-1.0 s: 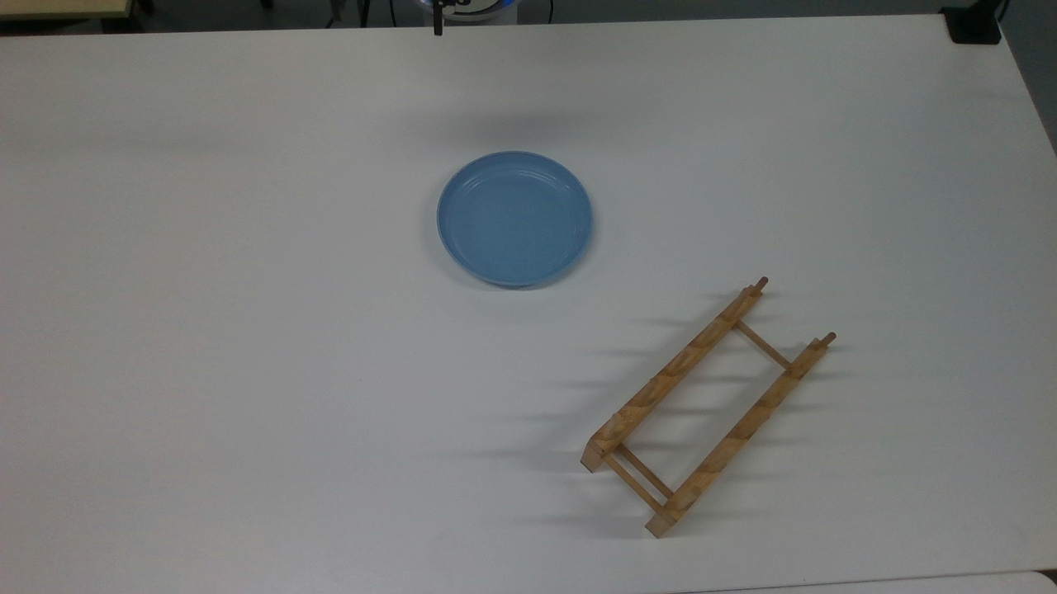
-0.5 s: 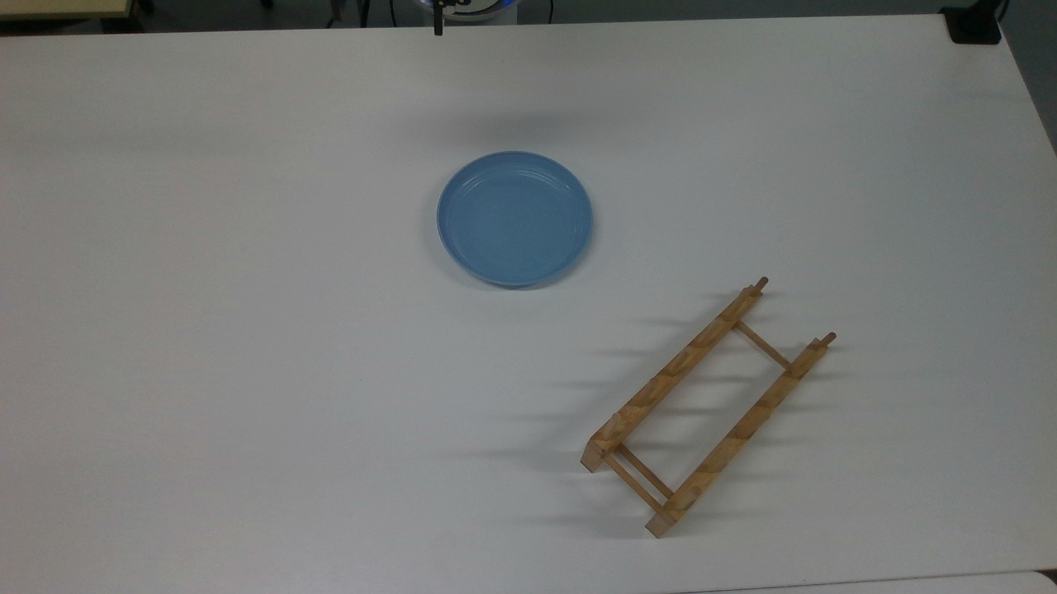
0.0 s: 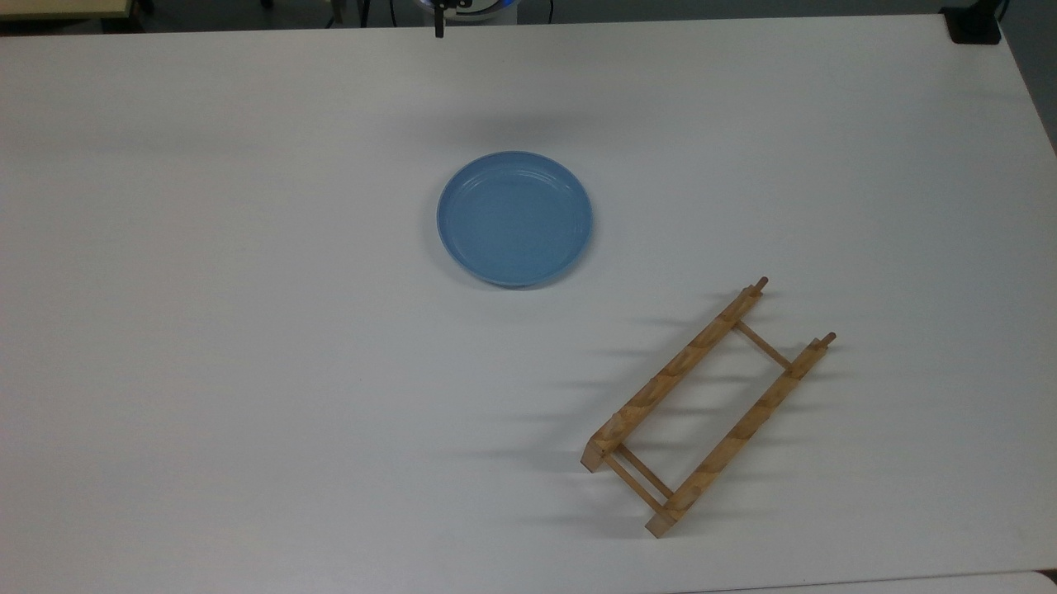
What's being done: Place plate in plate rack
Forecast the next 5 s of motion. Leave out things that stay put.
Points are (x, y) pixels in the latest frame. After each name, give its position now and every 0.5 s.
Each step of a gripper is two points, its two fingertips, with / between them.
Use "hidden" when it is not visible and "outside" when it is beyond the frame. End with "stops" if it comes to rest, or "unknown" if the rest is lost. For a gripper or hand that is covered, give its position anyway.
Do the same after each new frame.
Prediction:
blue plate: (514, 219) (514, 219) (514, 219) (513, 215) (511, 213) (537, 223) (610, 248) (707, 286) (755, 327) (751, 349) (753, 357)
black two-finger gripper: (337, 20)/(439, 36) (358, 114)/(448, 105) (386, 184)/(458, 171) (421, 222)/(453, 215) (436, 232)/(444, 229) (453, 230)/(463, 227) (513, 229)/(527, 225) (607, 238)/(621, 236) (663, 262)/(676, 263) (663, 284)/(677, 287) (675, 297)/(689, 301)

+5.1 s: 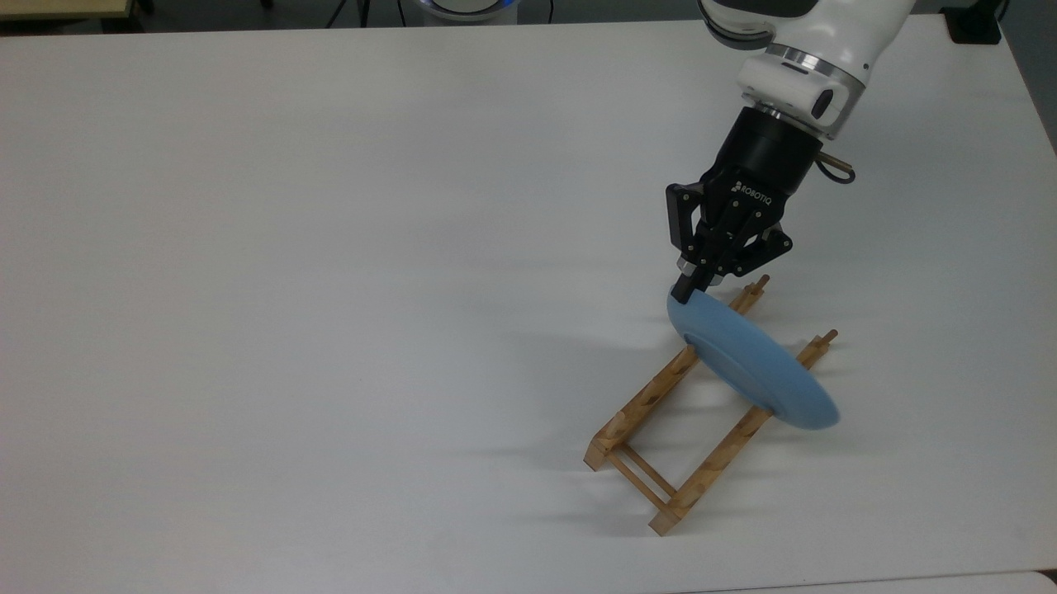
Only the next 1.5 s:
black two-finger gripper: (677, 299)/(690, 302) (657, 283)/(713, 306) (653, 242)/(742, 273) (564, 146)/(667, 163)

